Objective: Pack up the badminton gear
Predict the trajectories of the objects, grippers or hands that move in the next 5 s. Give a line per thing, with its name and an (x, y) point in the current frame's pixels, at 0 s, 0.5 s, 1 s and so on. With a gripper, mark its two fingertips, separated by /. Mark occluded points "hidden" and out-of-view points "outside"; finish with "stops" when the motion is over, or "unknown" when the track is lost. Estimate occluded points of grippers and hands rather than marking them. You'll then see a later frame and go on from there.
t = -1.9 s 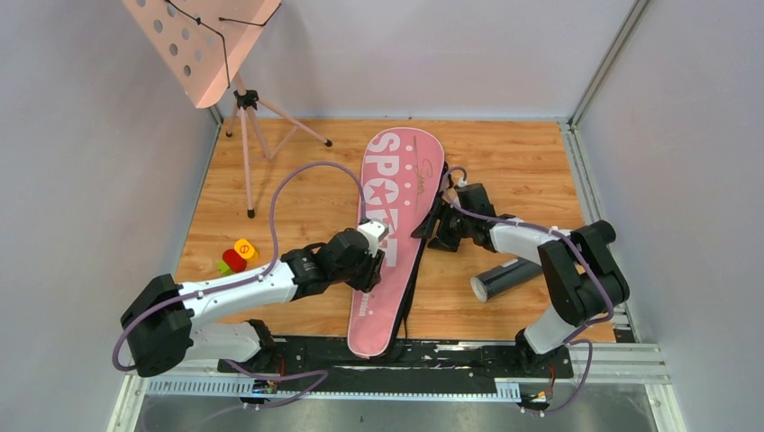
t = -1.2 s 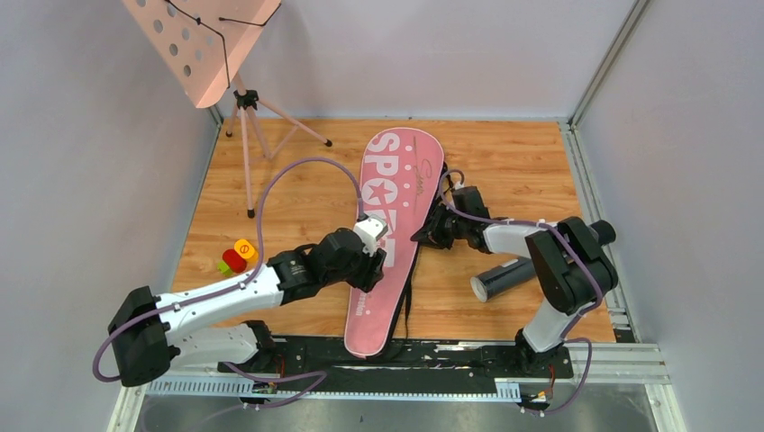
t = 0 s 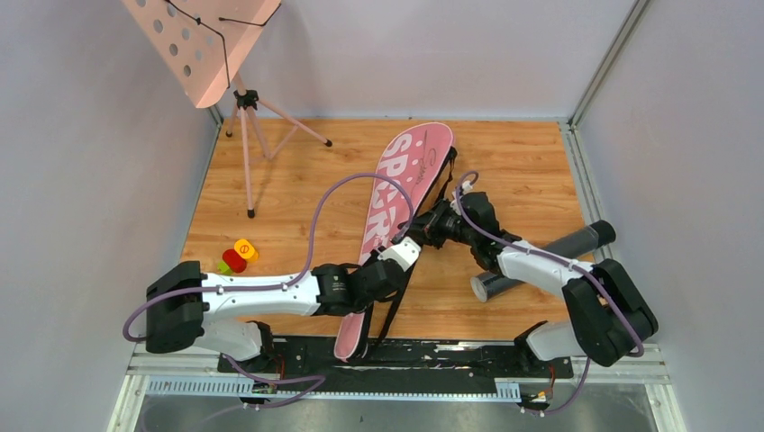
robot's left gripper: (378, 268)/(385, 274) (373, 268)/(373, 268) (359, 263)/(359, 263) (355, 265)/(355, 265) stops
robot's right gripper: (399, 225)/(400, 227) (402, 219)/(413, 228) (445, 189)/(458, 190) (447, 184)/(465, 186) (431, 202)/(442, 205) (428, 201)/(428, 201) (402, 169)/(406, 169) (403, 188)/(424, 185) (437, 192)/(456, 181) (452, 183)/(467, 167) (450, 176)/(465, 160)

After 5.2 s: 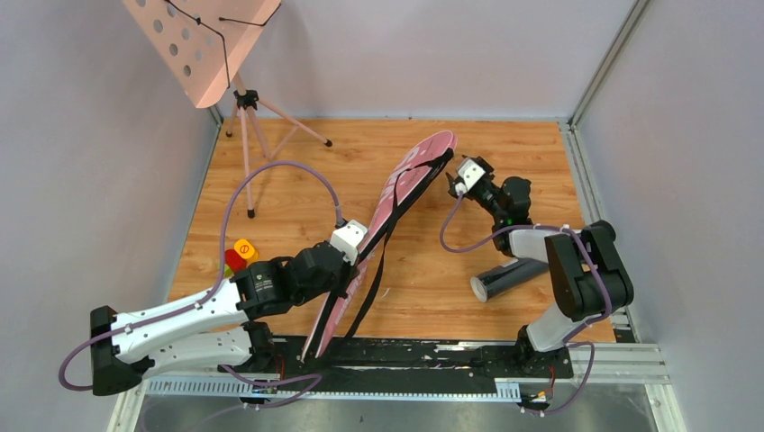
pink racket bag: (387, 222) (387, 222) (387, 222) (389, 221) (397, 217) (410, 207) (421, 193) (432, 177) (437, 167) stops
robot's left gripper: (358, 270)/(358, 270) (357, 270)/(357, 270) (357, 270)/(357, 270) (358, 270)/(358, 270) (365, 265)/(365, 265) (378, 247)/(378, 247) (373, 238)/(387, 249) (345, 238)/(359, 265) (361, 248)/(372, 283) (369, 242)/(384, 273) (368, 238)/(382, 264)
robot's right gripper: (447, 171)/(461, 155) (442, 159)/(456, 143) (448, 150)/(449, 149) (442, 163)/(443, 162) (417, 190)/(417, 188) (394, 226)/(395, 225) (407, 220)/(408, 219) (425, 193)/(426, 192) (435, 179)/(436, 178) stops

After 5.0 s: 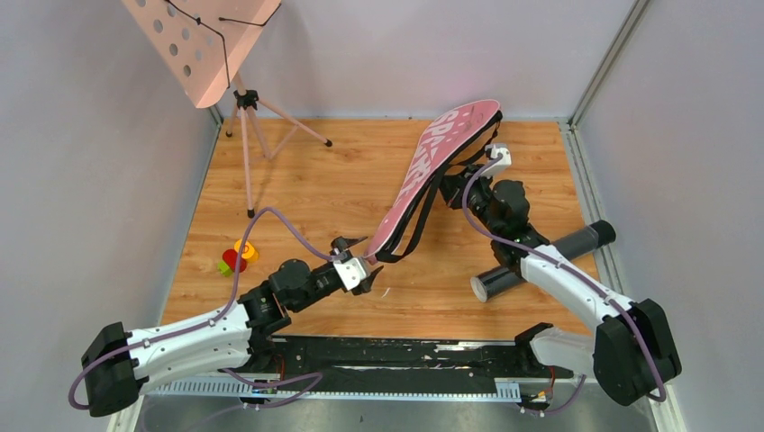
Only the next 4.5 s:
pink racket bag: (437, 166) (439, 169) (441, 167) (443, 166) (443, 166) (445, 171) (432, 184) stops
robot's left gripper: (368, 238)/(383, 265) (368, 241)/(375, 252) (371, 239)/(379, 249) (370, 239)/(378, 250) (369, 241)/(377, 252) (359, 239)/(373, 256) (343, 239)/(369, 264) (333, 225)/(361, 251) (308, 226)/(338, 252) (289, 225)/(322, 249)
robot's right gripper: (436, 176)/(437, 176) (430, 192)/(431, 191) (407, 219)/(408, 219) (388, 248)/(389, 247) (373, 264)/(373, 263) (369, 265)/(375, 256) (377, 288)/(396, 268) (409, 252)/(441, 245) (450, 235)/(484, 235) (453, 234)/(487, 234)

